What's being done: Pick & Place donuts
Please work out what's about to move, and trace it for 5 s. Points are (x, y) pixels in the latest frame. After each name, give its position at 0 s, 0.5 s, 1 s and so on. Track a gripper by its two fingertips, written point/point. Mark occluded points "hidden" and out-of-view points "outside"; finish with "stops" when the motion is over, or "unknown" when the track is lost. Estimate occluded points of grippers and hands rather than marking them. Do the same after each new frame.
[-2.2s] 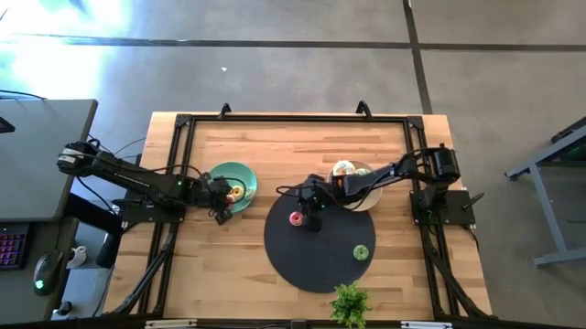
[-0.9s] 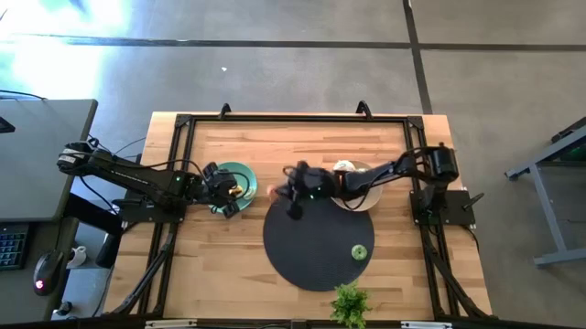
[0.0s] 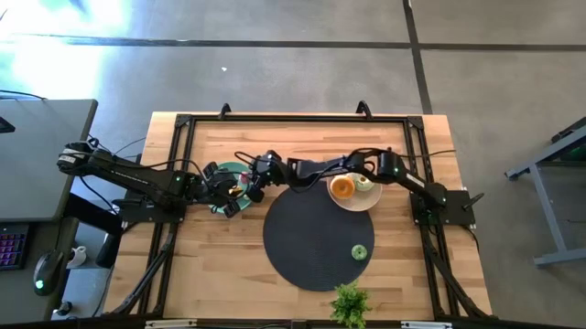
small yellow-green donut: (360, 252) (360, 252) (360, 252) (360, 252) (360, 252) hidden hidden hidden (237, 175) (229, 171) (226, 175)
robot's right gripper: (247, 176)/(248, 175) (247, 179)/(250, 172) (302, 194)/(304, 185) (347, 232)/(350, 224) (360, 245)/(363, 238) (358, 248)/(360, 242) (336, 244)/(336, 243) (266, 177)/(266, 176) (241, 172)/(241, 172) (235, 169)/(235, 168) (233, 169)/(236, 161)

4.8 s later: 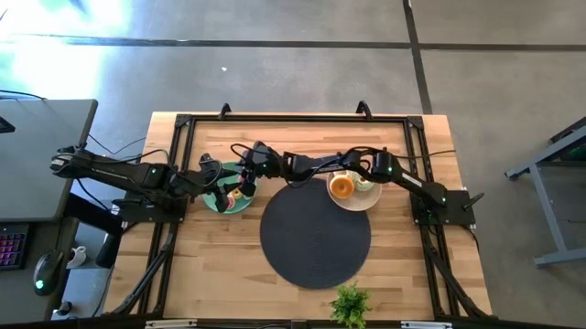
robot's left gripper: (237, 173)/(242, 182) (237, 172)/(241, 181) (225, 166)/(228, 176) (224, 162)/(227, 172) (227, 170)/(228, 181) (227, 173)/(228, 184) (228, 175)/(229, 186) (231, 185)/(231, 196) stops
robot's right gripper: (234, 170)/(236, 165) (244, 165)/(246, 157) (303, 159)/(305, 152) (332, 178)/(333, 172) (358, 192)/(357, 185) (366, 194)/(365, 188) (368, 189)/(368, 183) (367, 182)/(368, 176) stops

